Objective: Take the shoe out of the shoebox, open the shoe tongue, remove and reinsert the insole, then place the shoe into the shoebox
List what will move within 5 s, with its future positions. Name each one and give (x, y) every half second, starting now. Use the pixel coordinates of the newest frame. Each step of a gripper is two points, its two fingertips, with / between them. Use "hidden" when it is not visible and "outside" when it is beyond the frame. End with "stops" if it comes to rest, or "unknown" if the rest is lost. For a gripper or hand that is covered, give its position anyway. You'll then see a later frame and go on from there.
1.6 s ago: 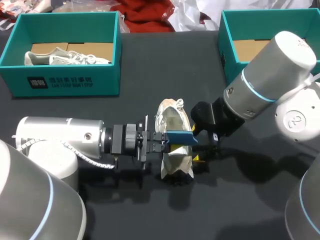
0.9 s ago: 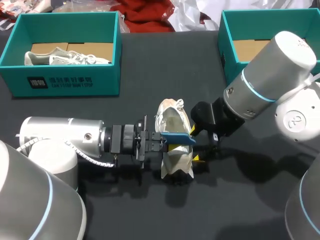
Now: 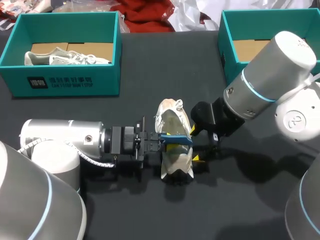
black and blue insole: (177, 140) (177, 140) (177, 138) (177, 138) (178, 140) (177, 140) (175, 138) (174, 136) (173, 133) (174, 136) (174, 137)

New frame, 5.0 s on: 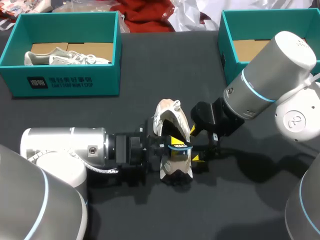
robot's left gripper: (183, 144)/(183, 148) (181, 145)/(181, 147) (182, 142)/(182, 144) (182, 139)/(182, 150) (177, 147)/(177, 149) (177, 143)/(177, 146) (178, 144)/(178, 153) (178, 146)/(178, 147) (181, 141)/(181, 147) (179, 149)/(179, 150) (181, 147)/(180, 148)

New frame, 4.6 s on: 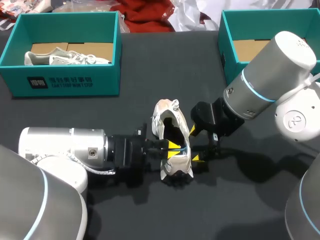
robot's left gripper: (179, 149)/(179, 151) (181, 146)/(181, 148) (180, 139)/(180, 150) (178, 140)/(177, 153) (165, 142)/(163, 155) (144, 151)/(138, 163) (115, 145)/(107, 155) (97, 138)/(97, 138) (106, 143)/(106, 143) (129, 141)/(129, 141) (146, 135)/(146, 135)
robot's right gripper: (195, 161)/(192, 138) (195, 161)/(192, 138) (195, 161)/(192, 138) (195, 161)/(192, 138) (205, 157)/(202, 134) (227, 153)/(222, 130) (231, 154)/(225, 130) (242, 145)/(240, 122) (266, 149)/(266, 125) stops

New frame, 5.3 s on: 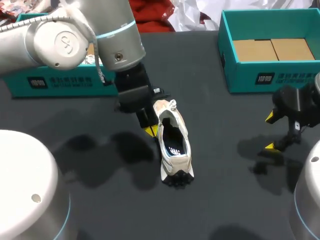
robot's left gripper: (153, 135)/(153, 135) (162, 136)/(162, 136) (168, 146)/(168, 146) (167, 154)/(167, 154) (174, 160)/(174, 160) (165, 158)/(165, 158) (173, 163)/(173, 163) (177, 160)/(177, 160) (176, 165)/(176, 165) (174, 152)/(174, 152) (174, 145)/(174, 145)

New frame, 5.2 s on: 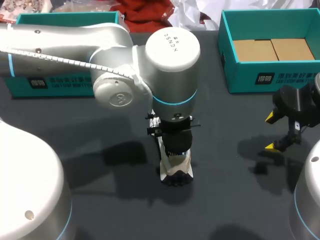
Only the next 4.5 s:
robot's left gripper: (174, 145)/(174, 145) (181, 142)/(165, 145) (187, 140)/(161, 143) (186, 135)/(162, 137) (184, 131)/(161, 133) (178, 122)/(160, 124) (169, 105)/(156, 108) (167, 107)/(157, 108) (171, 120)/(164, 121) (176, 134)/(170, 135)

